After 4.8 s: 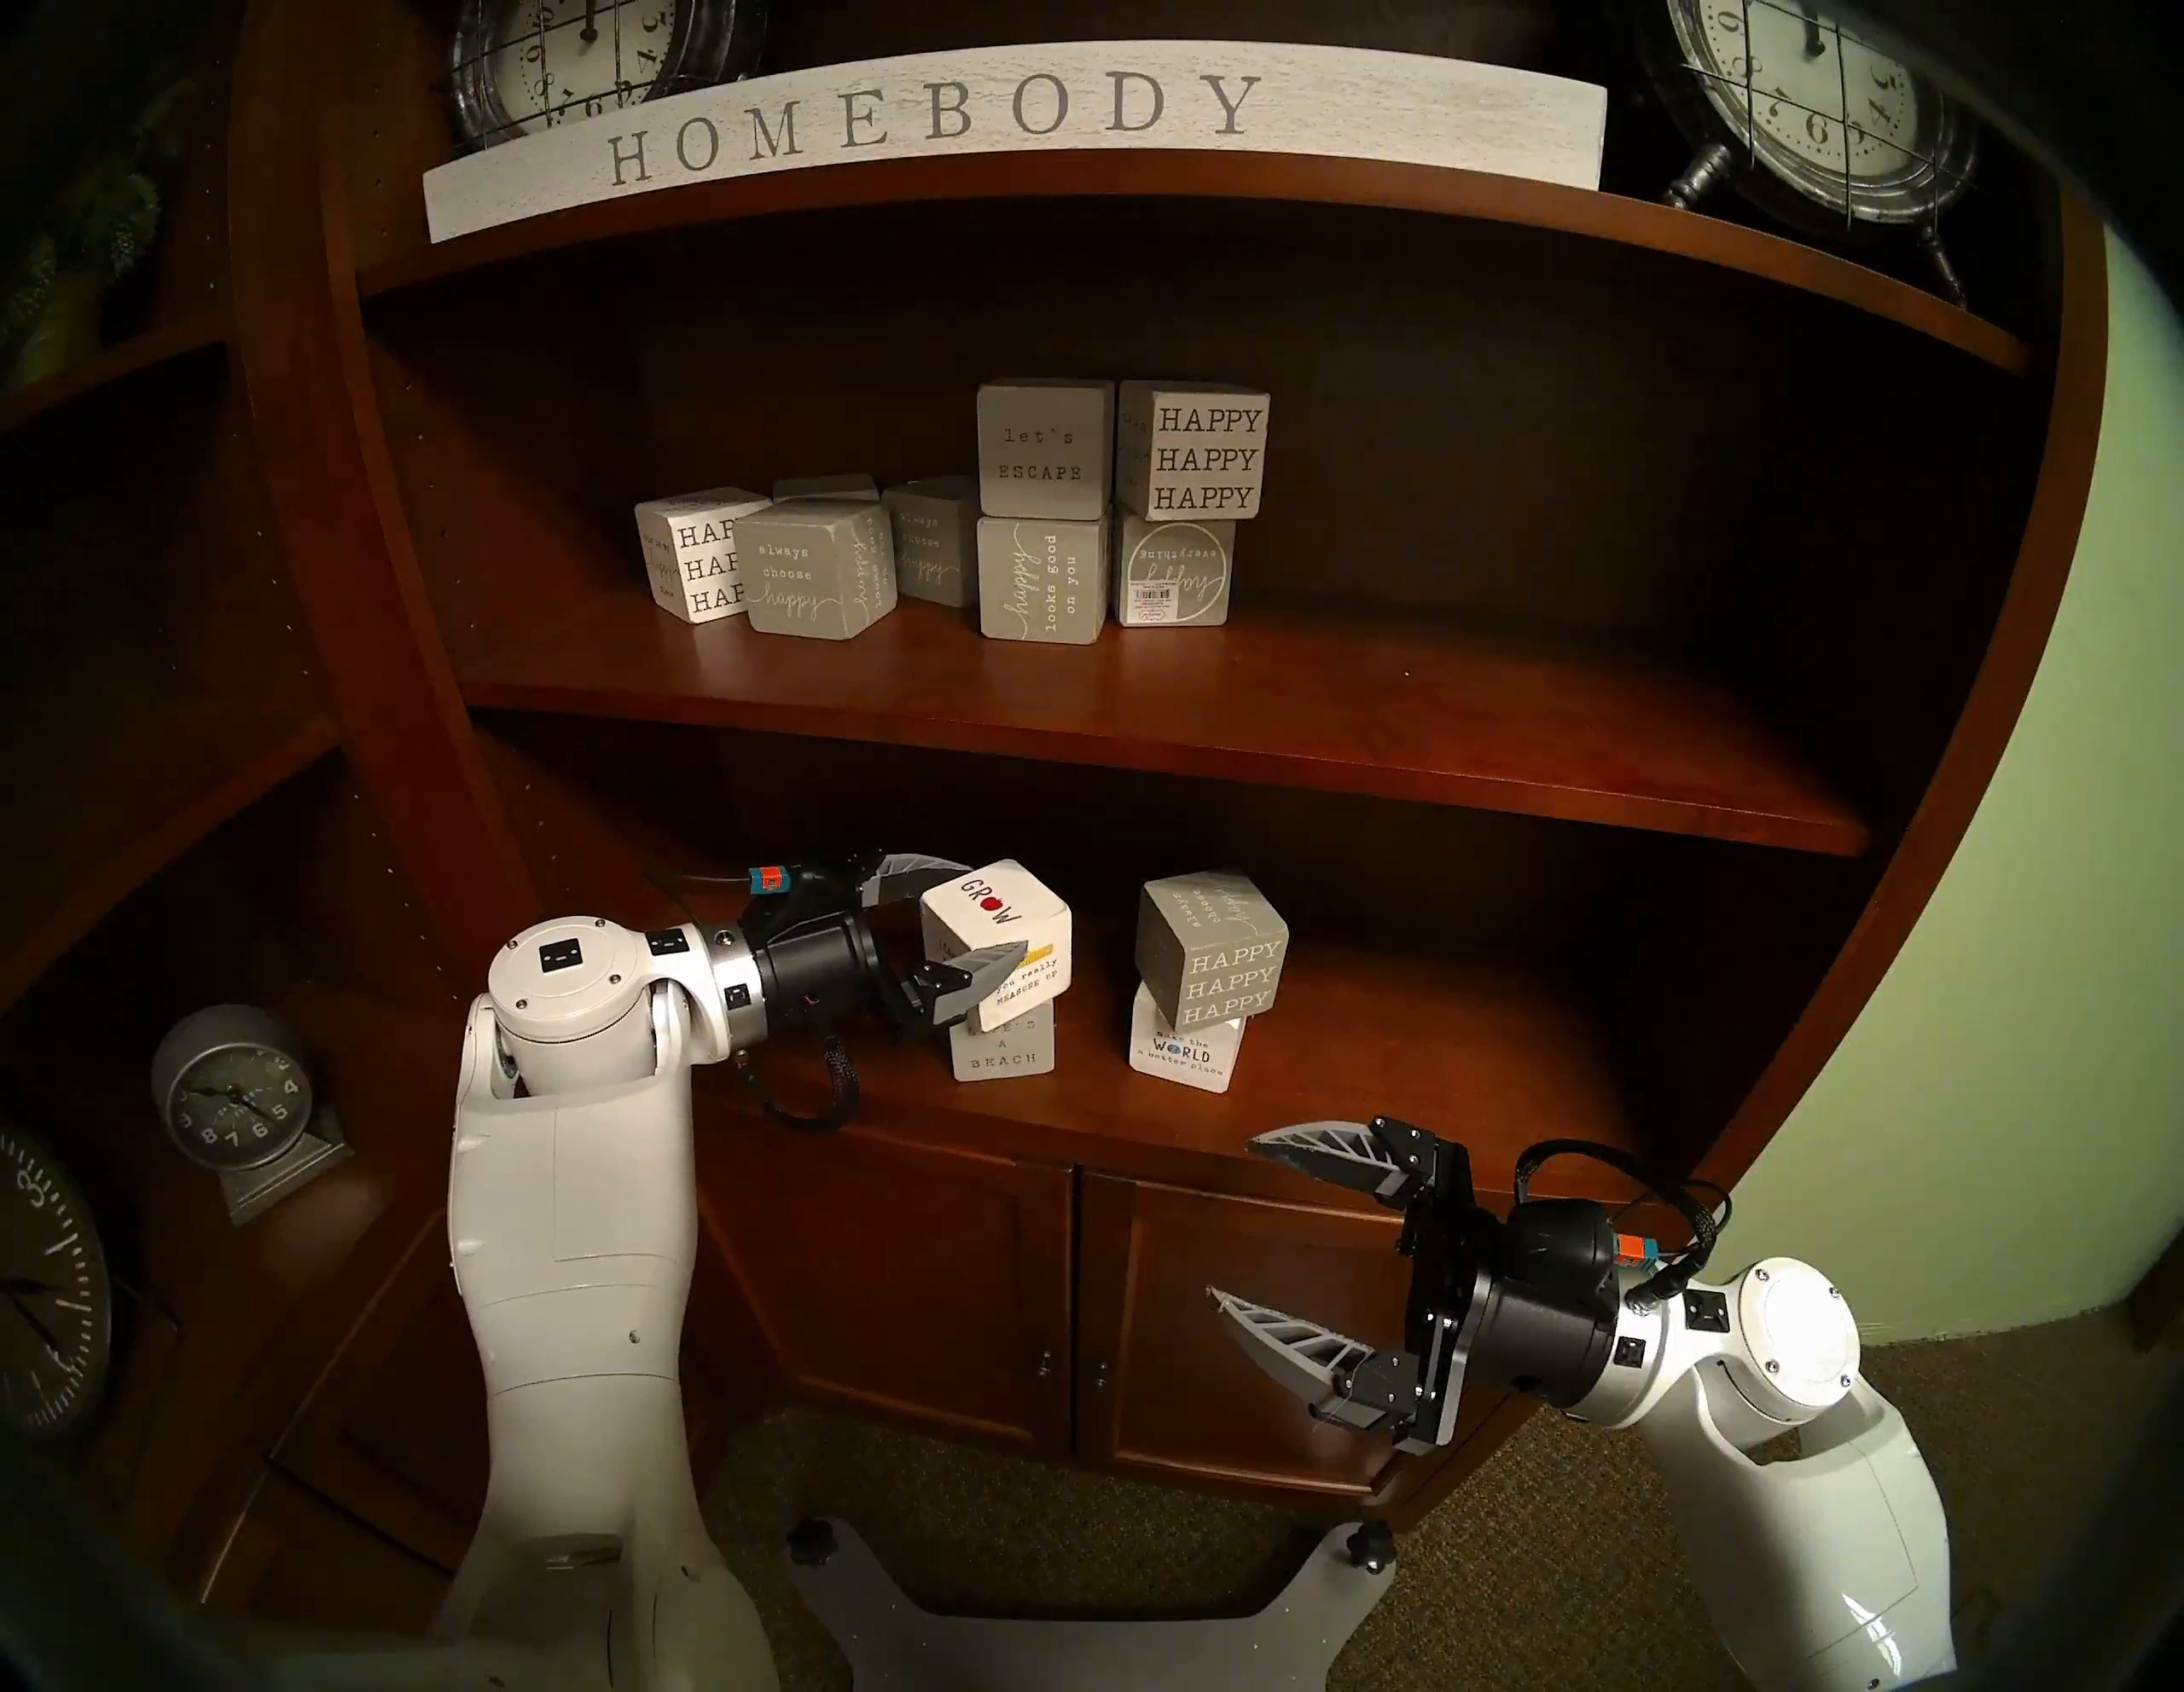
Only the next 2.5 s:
robot's left gripper: (974, 871)/(1027, 939) (962, 853)/(1018, 922) (926, 836)/(987, 906) (845, 867)/(916, 933) (781, 934)/(857, 999) (767, 942)/(843, 1008)

